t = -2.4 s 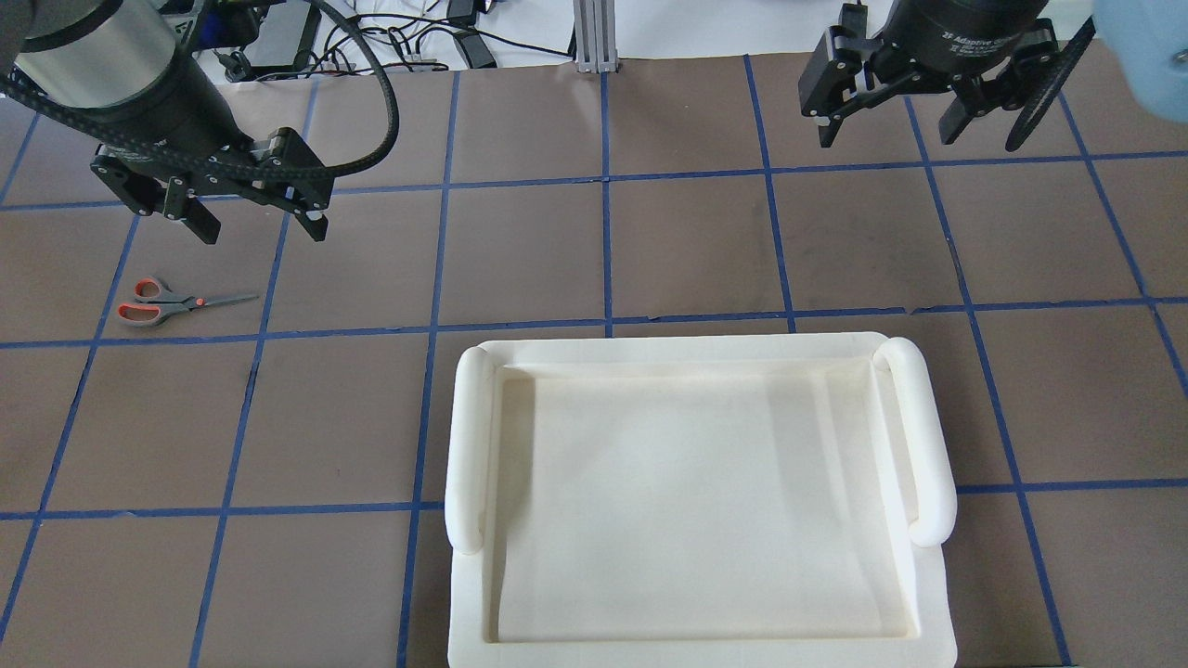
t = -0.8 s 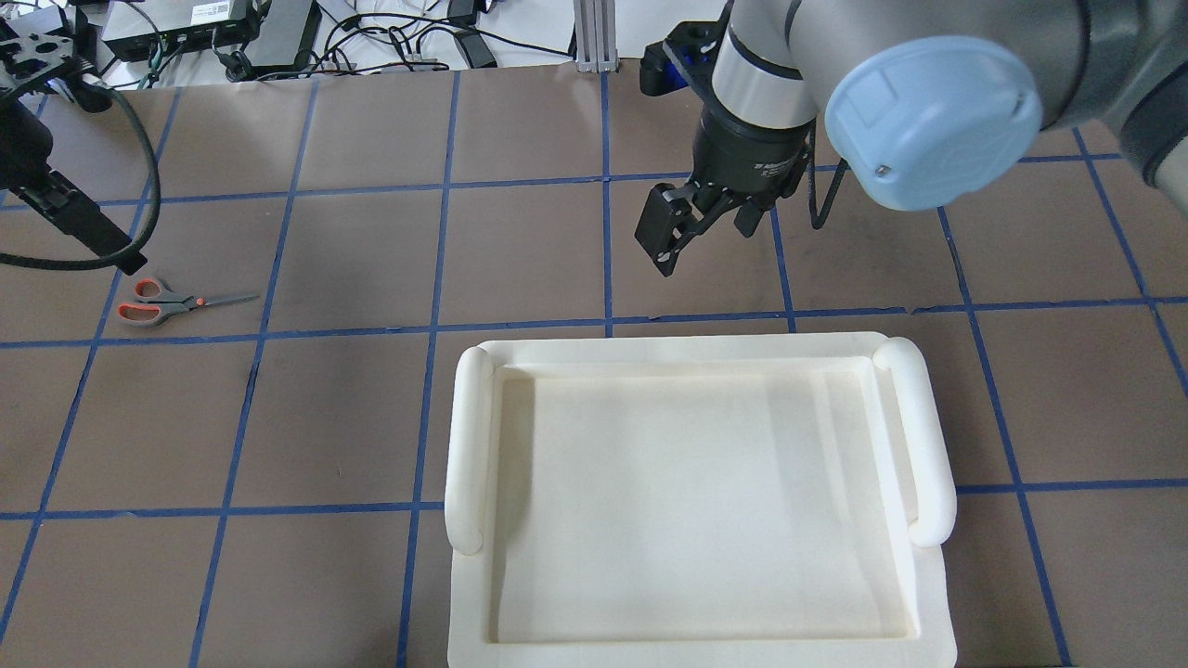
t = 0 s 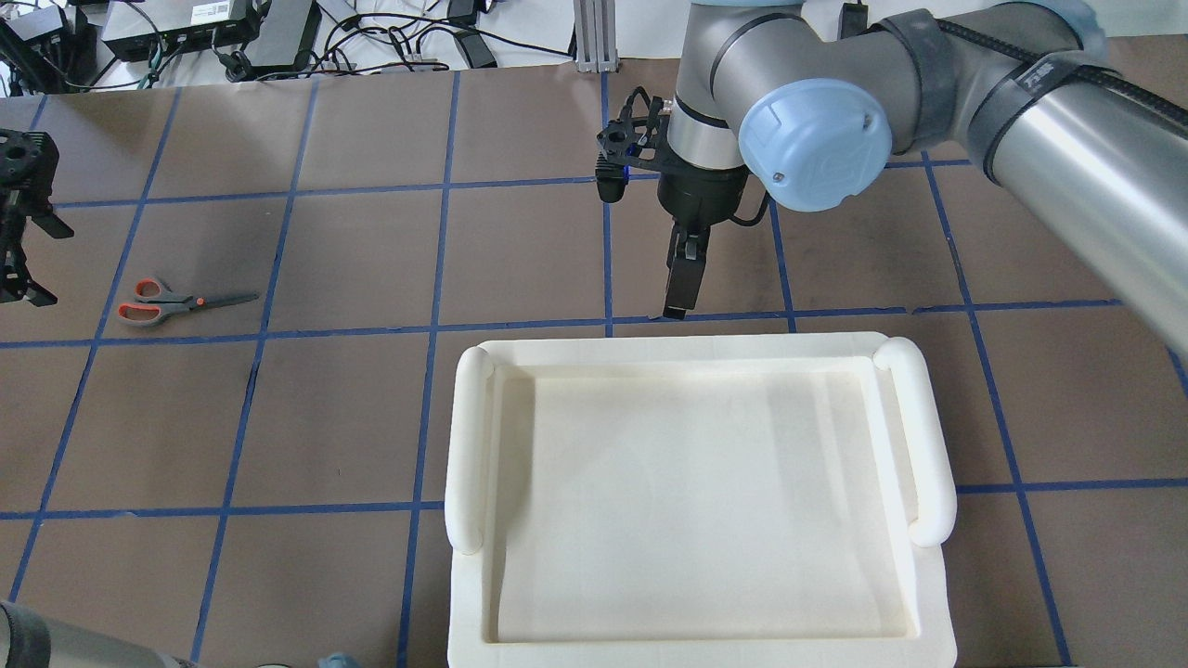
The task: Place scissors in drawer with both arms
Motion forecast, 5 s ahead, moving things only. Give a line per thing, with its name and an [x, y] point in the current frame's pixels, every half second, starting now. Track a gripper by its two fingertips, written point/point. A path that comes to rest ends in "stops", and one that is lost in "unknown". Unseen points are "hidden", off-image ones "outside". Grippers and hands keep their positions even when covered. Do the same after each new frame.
orange-handled scissors: [175, 302] [175, 302] [175, 302] [175, 302] [175, 302] [175, 302] [175, 302] [173, 305] [167, 301] [158, 283] [151, 254]
wooden drawer with white handle: hidden hidden hidden hidden hidden hidden [663, 375] [663, 357] [662, 341] [661, 326] [660, 323]
robot's left gripper: [67, 240]/[52, 302] [110, 254]/[85, 311] [146, 267]/[125, 315] [171, 270]/[152, 317] [179, 272]/[161, 320] [186, 283]/[167, 330] [188, 287]/[171, 330] [186, 299]/[177, 322] [184, 299]/[176, 317] [170, 282]/[162, 300] [160, 258]/[152, 278]
robot's right gripper: [674, 314]/[682, 256] [675, 330]/[663, 271] [665, 354]/[649, 295] [672, 367]/[660, 310] [672, 369]/[660, 315] [672, 338]/[664, 281] [676, 302]/[669, 243] [687, 278]/[679, 219] [686, 262]/[678, 206] [683, 243]/[675, 187] [684, 226]/[676, 169]

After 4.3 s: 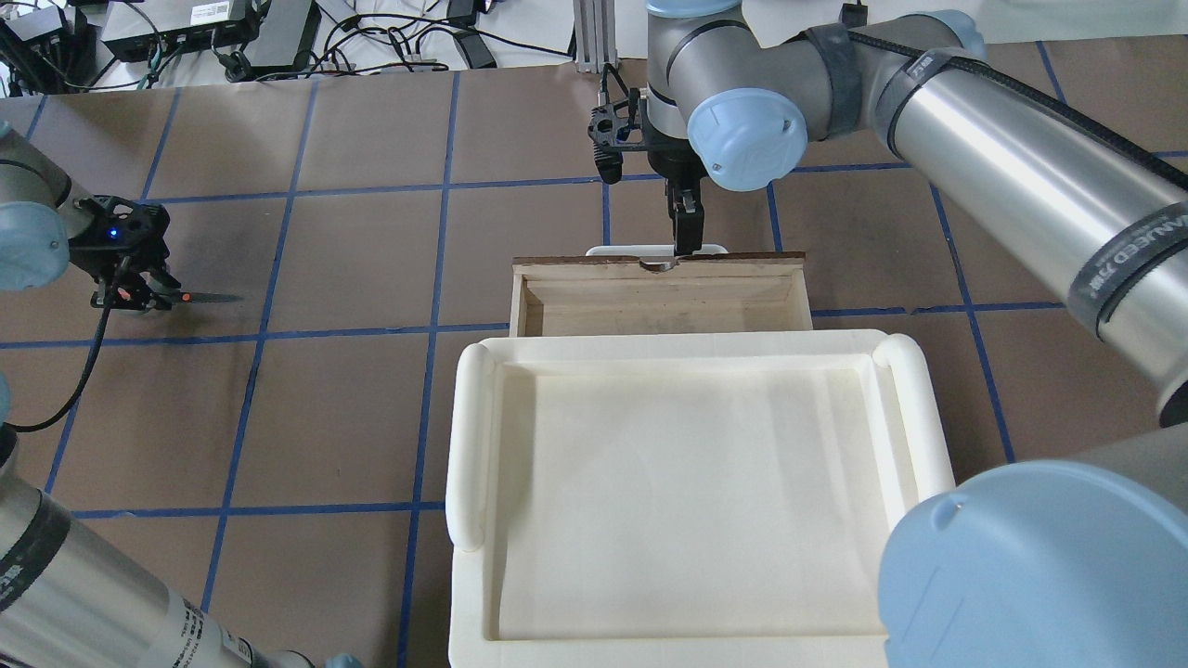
orange-handled scissors: [161, 295] [154, 266] [147, 236] [143, 209] [150, 193] [148, 195] [150, 196] [155, 199] [158, 200] [158, 199] [265, 203]
robot's left gripper: [176, 289]/[168, 307] [161, 270]/[153, 289] [161, 233]/[152, 253] [168, 193]/[157, 215] [170, 187]/[157, 211] [169, 189]/[155, 214] [171, 191]/[158, 215] [175, 194]/[161, 218] [176, 194]/[162, 218] [177, 192]/[164, 216] [257, 185]/[248, 210]
robot's right gripper: [685, 252]/[677, 196] [683, 232]/[675, 176] [686, 223]/[678, 166] [690, 237]/[682, 183] [690, 247]/[681, 194] [693, 241]/[684, 188] [697, 237]/[688, 184] [696, 249]/[687, 197] [690, 231]/[682, 177] [689, 200]/[682, 142] [771, 145]/[775, 74]

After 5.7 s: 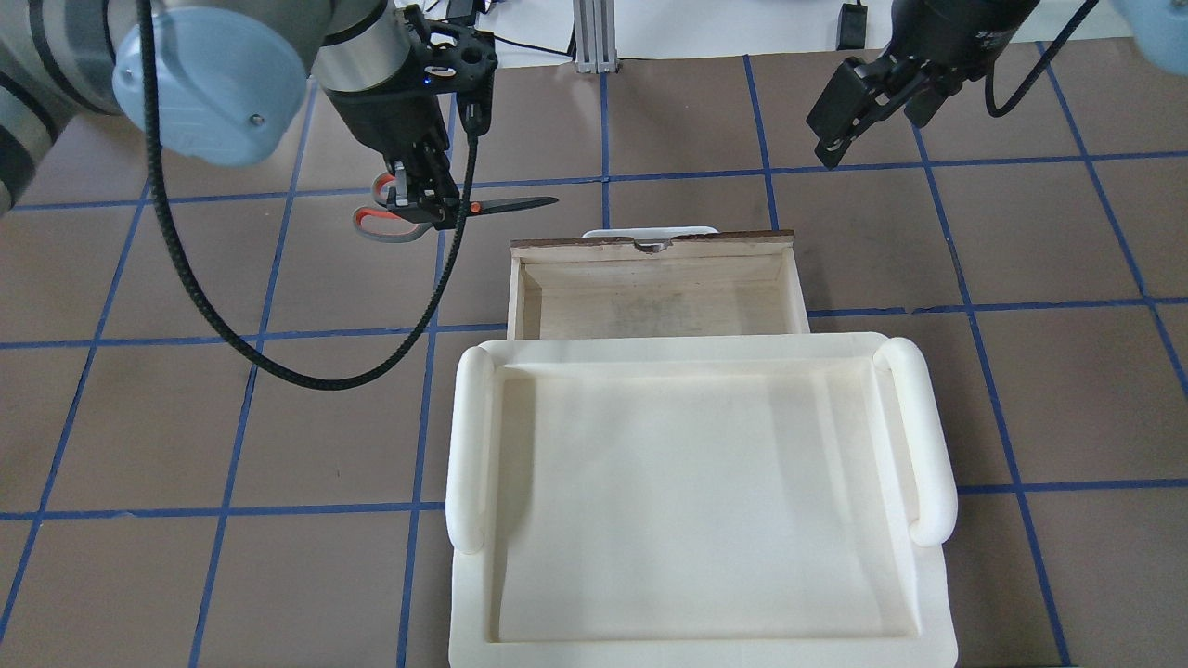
orange-handled scissors: [440, 210] [520, 228] [597, 270] [617, 295] [619, 310] [623, 320] [629, 328] stops
robot's left gripper: [451, 202]/[449, 227] [544, 227]/[546, 251] [611, 260]/[612, 284] [626, 289]/[627, 313] [625, 305]/[627, 328] [627, 311]/[631, 334] [632, 327]/[636, 349] [635, 330]/[640, 355] [635, 303]/[642, 347] [566, 218]/[580, 273] [415, 142]/[456, 214]
robot's right gripper: [827, 157]/[909, 119] [821, 154]/[922, 140] [806, 164]/[909, 153] [805, 179]/[906, 168] [804, 183]/[906, 172] stops

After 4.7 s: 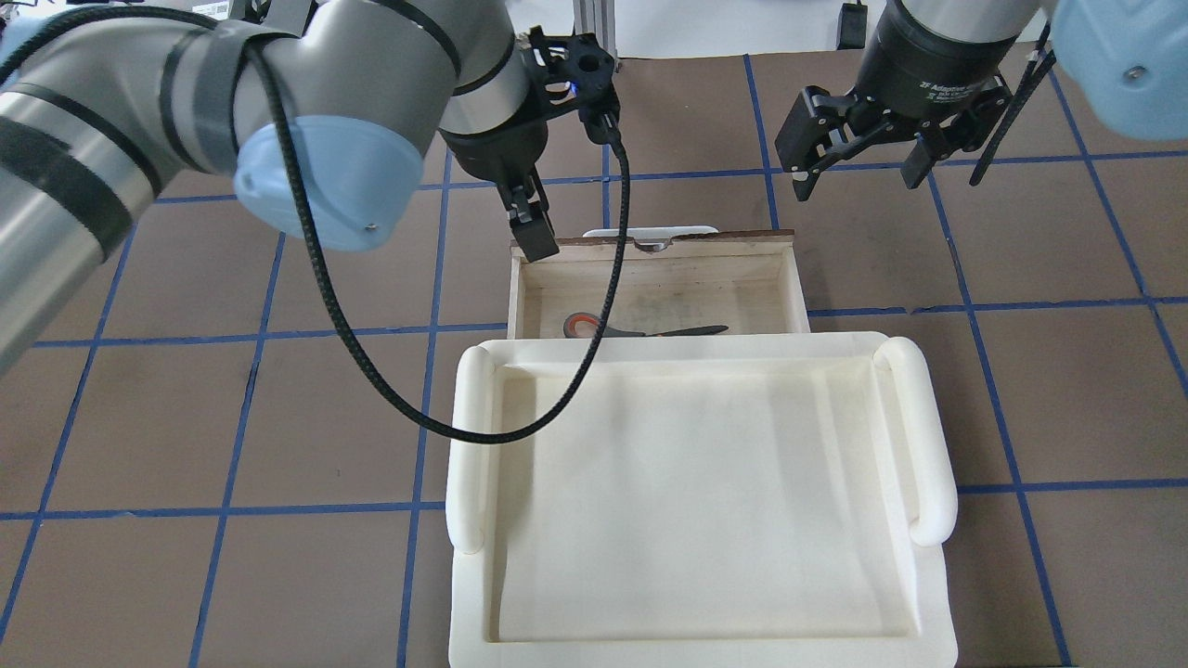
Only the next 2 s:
robot's left gripper: [508, 172]/[532, 242] [357, 140]/[415, 203] [241, 188]/[336, 207] [228, 230]/[330, 223] [233, 234]/[332, 226]

